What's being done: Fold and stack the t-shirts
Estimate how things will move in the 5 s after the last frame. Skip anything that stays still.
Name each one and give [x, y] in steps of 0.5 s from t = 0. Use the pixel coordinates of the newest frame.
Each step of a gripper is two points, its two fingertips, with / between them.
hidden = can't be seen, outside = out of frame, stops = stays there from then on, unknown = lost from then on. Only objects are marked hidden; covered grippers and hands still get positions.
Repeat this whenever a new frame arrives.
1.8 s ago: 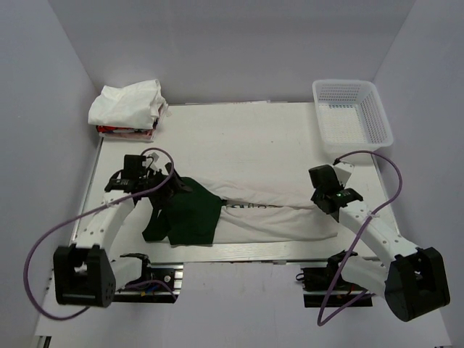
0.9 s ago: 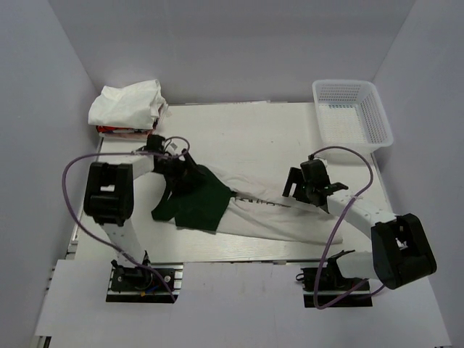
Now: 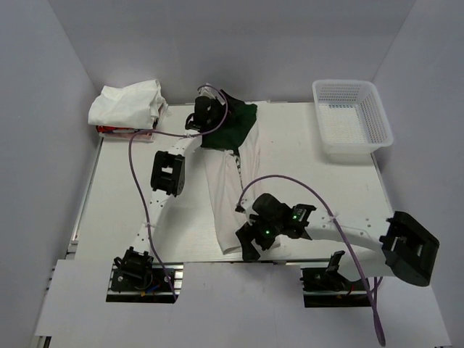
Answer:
white and green t-shirt: [235, 175] [235, 175] [235, 175] [235, 175] [235, 175] [236, 179] [235, 170] [235, 158] [234, 152] stops
robot's left gripper: [232, 112]/[242, 103] [243, 91]/[256, 86] [228, 155]/[244, 155] [211, 250]/[230, 249] [221, 254]/[228, 254] [218, 256]/[218, 256] [226, 227]/[226, 227] [214, 176]/[214, 176] [213, 160]/[213, 160] [197, 150]/[217, 142] [200, 185]/[220, 179]
robot's right gripper: [243, 258]/[255, 243] [246, 225]/[263, 212] [263, 231]/[284, 225] [266, 241]/[287, 238] [268, 240]/[280, 238] [275, 242]/[275, 242] [268, 218]/[268, 218] [264, 175]/[264, 175] [261, 156]/[261, 156] [247, 145]/[267, 146] [256, 177]/[276, 178]

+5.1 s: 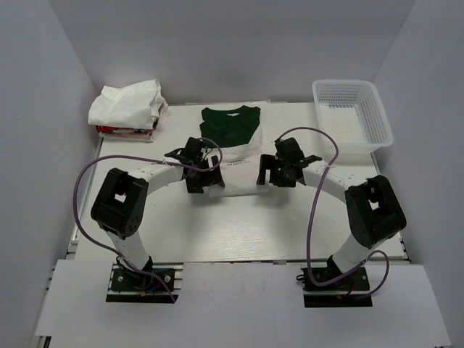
white and green t-shirt: [234, 152] [234, 152] [234, 166] [235, 172] [232, 165] [228, 159] [229, 155] [230, 156] [232, 157] [212, 147] [167, 109]
robot's left gripper: [203, 191]/[223, 185] [216, 192]/[216, 192] [219, 205]/[219, 205] [218, 191]/[218, 191] [210, 152]/[210, 152] [205, 136]/[205, 136] [192, 132]/[211, 124] [196, 153]/[214, 148] [215, 153]/[215, 153] [197, 132]/[198, 132] [159, 88]/[160, 89]
robot's right gripper: [257, 182]/[277, 184] [260, 187]/[266, 188] [267, 200]/[267, 200] [270, 173]/[270, 173] [265, 147]/[265, 147] [259, 132]/[259, 132] [250, 123]/[267, 129] [244, 130]/[260, 134] [247, 139]/[263, 142] [263, 144]/[282, 147] [272, 152]/[292, 155]

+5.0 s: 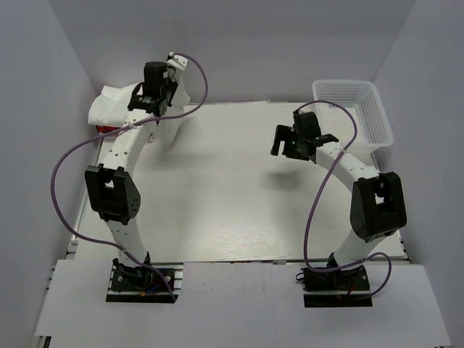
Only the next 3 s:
white and green t-shirt: [167, 109] [148, 95] [139, 100] [133, 99] [127, 104] stops
robot's left gripper: [161, 91]/[162, 92] [129, 72]/[130, 73] [115, 83]/[116, 83] [105, 85]/[106, 85] [87, 86]/[110, 83] [96, 93]/[120, 88] [145, 148]/[166, 141]
robot's right gripper: [272, 152]/[292, 155] [272, 151]/[292, 154] [268, 147]/[288, 150] [265, 145]/[285, 149] [264, 147]/[284, 151] [263, 146]/[282, 151] [276, 162]/[296, 166]

